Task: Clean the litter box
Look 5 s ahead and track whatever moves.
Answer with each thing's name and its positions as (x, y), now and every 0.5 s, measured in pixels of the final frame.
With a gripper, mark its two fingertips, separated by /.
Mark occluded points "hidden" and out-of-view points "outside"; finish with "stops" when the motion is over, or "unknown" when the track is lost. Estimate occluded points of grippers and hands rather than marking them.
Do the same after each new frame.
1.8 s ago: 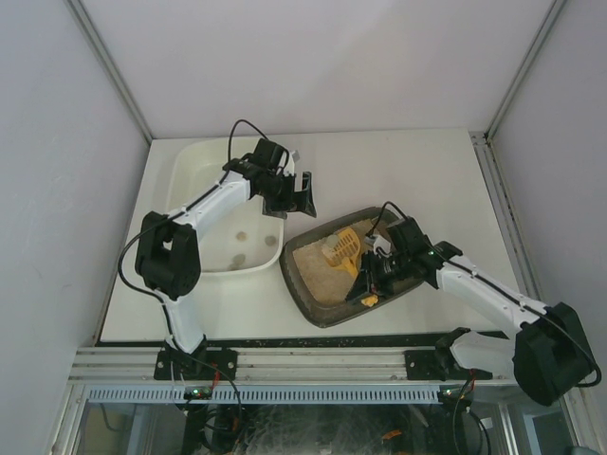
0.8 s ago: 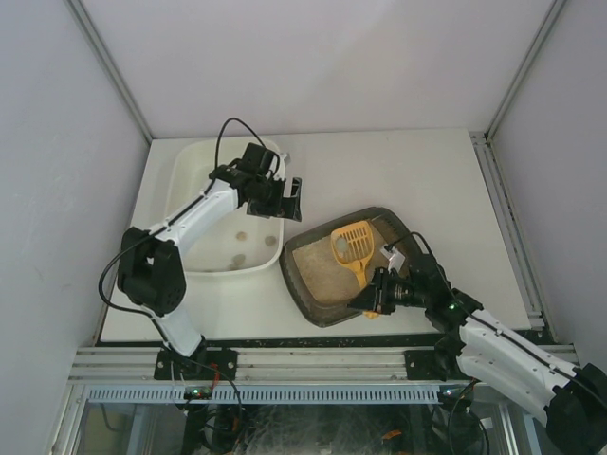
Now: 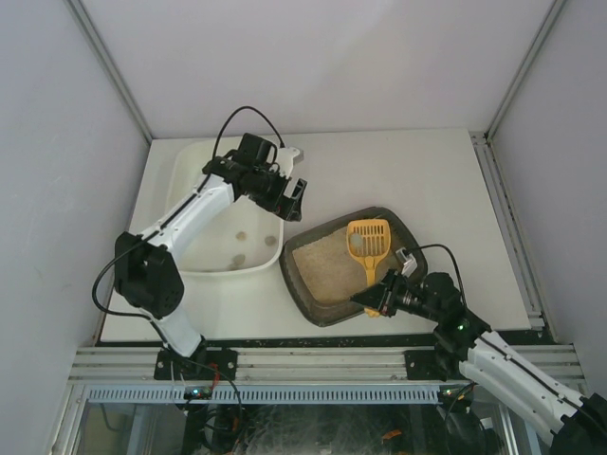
yellow slotted litter scoop: (369, 255) (368, 256) (366, 254) (365, 250) (365, 246) (364, 242) (365, 243) (368, 239) (366, 239) (324, 215) (281, 191)
dark litter box with sand: (353, 266) (353, 266) (353, 266) (351, 261) (349, 254) (350, 249) (356, 249) stops
small grey-green clump: (356, 240) (355, 242) (352, 241) (352, 237) (351, 232) (352, 228) (354, 229) (356, 225) (355, 226) (311, 205) (268, 184)
robot's left gripper: (276, 205)/(300, 219) (307, 219)/(322, 240) (313, 233)/(320, 243) (309, 244)/(311, 245) (295, 249)/(299, 250) (303, 263)/(308, 263) (308, 265)/(326, 262) (311, 251)/(342, 245) (284, 200)/(315, 196) (221, 170)/(255, 167) (172, 173)/(205, 170)
robot's right gripper: (349, 299)/(350, 300) (348, 301)/(350, 302) (349, 300)/(350, 301) (347, 302)/(348, 303) (343, 296)/(345, 298) (342, 281)/(344, 283) (342, 282)/(344, 284) (346, 279)/(348, 281) (343, 279)/(345, 281) (338, 280)/(340, 282) (298, 237)/(300, 239)

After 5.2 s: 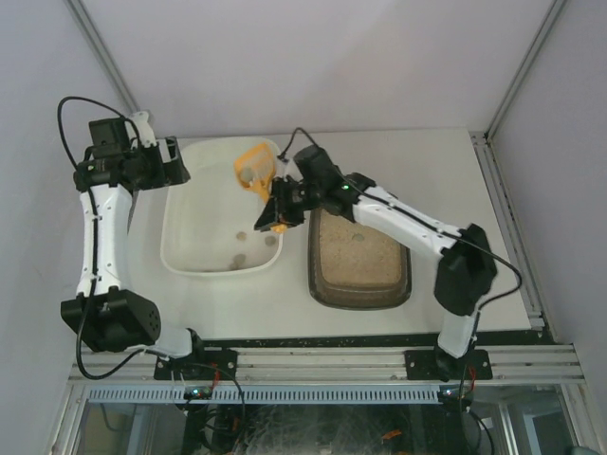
yellow slotted litter scoop: (261, 179) (251, 188) (248, 195) (247, 200) (283, 181) (357, 235) (394, 235) (394, 249) (388, 249) (373, 250) (366, 249)
small grey-green clump: (247, 174) hidden hidden hidden (225, 190) hidden (224, 193) stops
small grey-green clump: (358, 237) hidden hidden hidden hidden hidden (358, 237) (358, 237) (353, 240) (347, 244) (345, 245)
small grey-green clump: hidden hidden hidden (367, 217) hidden hidden (367, 217) (367, 217) (359, 219) (350, 221) (348, 222)
robot's left gripper: (156, 181)/(188, 176) (153, 191)/(185, 185) (155, 195)/(186, 188) (153, 196)/(186, 189) (184, 171)/(215, 172) (297, 172)/(319, 183) (321, 196)/(341, 213) (307, 201)/(327, 217) (305, 224)/(322, 230) (296, 245)/(315, 246) (297, 245)/(315, 246)
robot's right gripper: (257, 228)/(261, 229) (257, 252)/(261, 250) (288, 240)/(292, 236) (284, 238)/(287, 234) (299, 233)/(304, 229) (359, 276)/(365, 276) (383, 289)/(388, 291) (377, 298)/(381, 300) (373, 291)/(377, 293) (364, 287)/(369, 289) (365, 284)/(370, 285)

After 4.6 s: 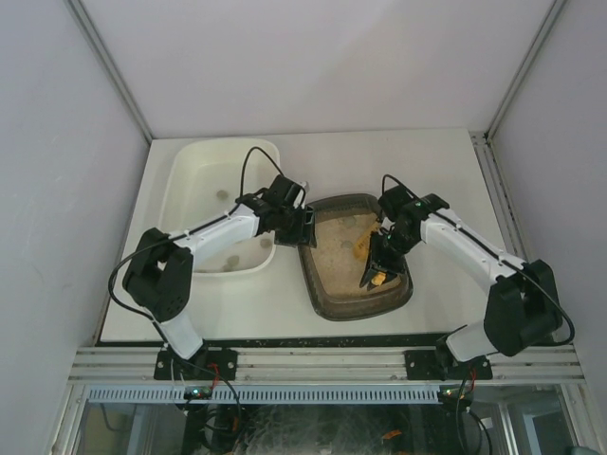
yellow slotted litter scoop: (370, 250) (365, 249) (361, 250) (357, 247) (368, 251) (372, 255) (363, 258) (370, 255) (365, 256) (368, 255) (326, 222)
small grey-green clump: (346, 245) (345, 245) (343, 246) (341, 243) (352, 240) (357, 239) (349, 244) (358, 243) (356, 244) (356, 244) (313, 215)
robot's left gripper: (297, 245)/(316, 245) (297, 245)/(315, 246) (301, 244)/(320, 248) (303, 241)/(322, 249) (300, 236)/(319, 248) (275, 219)/(297, 235) (255, 215)/(278, 230) (252, 217)/(278, 234) (251, 219)/(278, 235) (246, 215)/(274, 231) (195, 203)/(225, 203)
robot's right gripper: (363, 285)/(368, 287) (364, 286)/(369, 287) (349, 287)/(353, 288) (353, 286)/(357, 287) (357, 294)/(360, 296) (347, 298)/(349, 300) (341, 302)/(343, 304) (342, 300)/(344, 301) (340, 299)/(342, 300) (340, 302)/(342, 303) (314, 272)/(317, 273)

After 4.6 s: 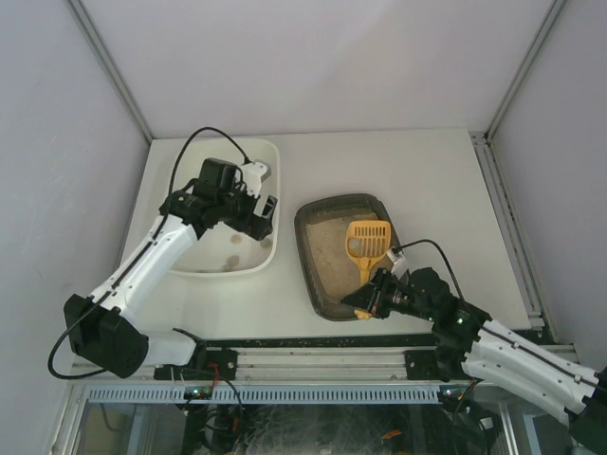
yellow slotted litter scoop: (366, 256) (311, 209) (249, 208) (250, 215) (247, 214) (237, 234) (289, 247) (343, 259) (374, 266) stops
small grey-green clump: (354, 245) (297, 204) hidden hidden hidden hidden hidden hidden (250, 240) stops
robot's left gripper: (242, 214)/(270, 229) (182, 203)/(213, 199) (152, 198)/(182, 182) (154, 198)/(183, 182) (154, 194)/(185, 185) (157, 196)/(188, 191) (167, 191)/(197, 190) (283, 162)/(305, 174) (316, 207)/(329, 229) (299, 213)/(312, 236) (292, 223)/(308, 243)
robot's right gripper: (339, 302)/(341, 304) (294, 262)/(298, 263) (253, 256)/(258, 255) (272, 258)/(277, 255) (283, 251)/(287, 247) (286, 251)/(288, 247) (290, 251)/(294, 246) (353, 298)/(358, 298) (356, 318)/(361, 320) (353, 318)/(358, 320) (362, 309)/(366, 311)

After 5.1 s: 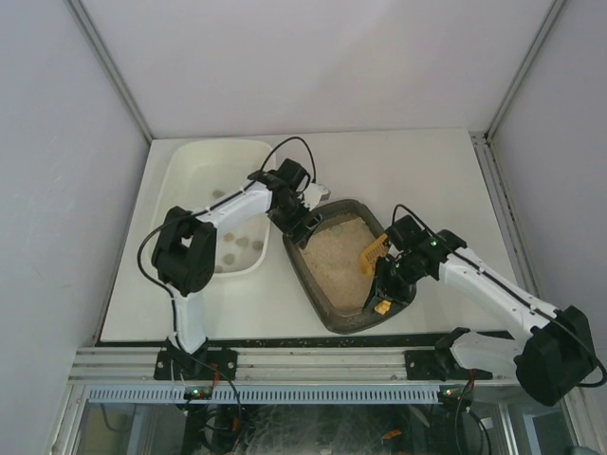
yellow slotted litter scoop: (377, 266) (359, 261) (345, 259) (337, 255) (340, 253) (334, 249) (337, 254) (344, 261) (352, 264) (360, 258) (358, 251)
dark litter box with sand: (348, 266) (352, 274) (354, 276) (354, 276) (354, 275) (350, 270) (352, 274) (354, 276) stops
small grey-green clump: (337, 229) (333, 238) (333, 240) hidden hidden hidden hidden (332, 245) (338, 248) (346, 237) (348, 237)
robot's left gripper: (287, 231)/(305, 248) (285, 246)/(305, 259) (286, 249)/(307, 260) (286, 249)/(307, 260) (287, 251)/(307, 262) stops
robot's right gripper: (365, 309)/(370, 312) (353, 299)/(358, 301) (339, 299)/(344, 300) (321, 290)/(325, 292) (323, 280)/(327, 282) (311, 288)/(314, 290) (313, 289)/(316, 291) (329, 307)/(332, 309) (340, 312)/(343, 313) (345, 307)/(347, 308) (340, 300)/(342, 301)

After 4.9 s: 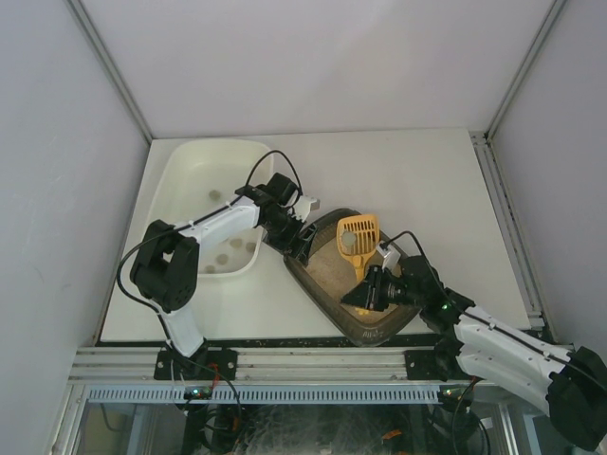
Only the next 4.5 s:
yellow slotted litter scoop: (358, 251) (356, 246) (357, 261) (369, 270) (370, 269) (375, 263) (370, 259) (325, 228) (235, 185) (234, 209)
small grey-green clump: (348, 238) (345, 231) (343, 245) (359, 254) (361, 254) (368, 246) (362, 244) (317, 217) (225, 176) hidden
robot's left gripper: (286, 254)/(307, 265) (286, 253)/(307, 265) (284, 252)/(305, 264) (283, 251)/(304, 264) (283, 251)/(303, 265) (283, 250)/(303, 264) (278, 239)/(298, 256) (216, 189)/(242, 196) (161, 202)/(190, 190) (148, 209)/(177, 194)
robot's right gripper: (340, 301)/(342, 301) (335, 294)/(337, 295) (334, 313)/(335, 314) (341, 314)/(343, 316) (342, 311)/(344, 313) (346, 304)/(349, 306) (344, 302)/(346, 303) (307, 273)/(310, 274) (226, 238)/(230, 238) (257, 254)/(261, 251)

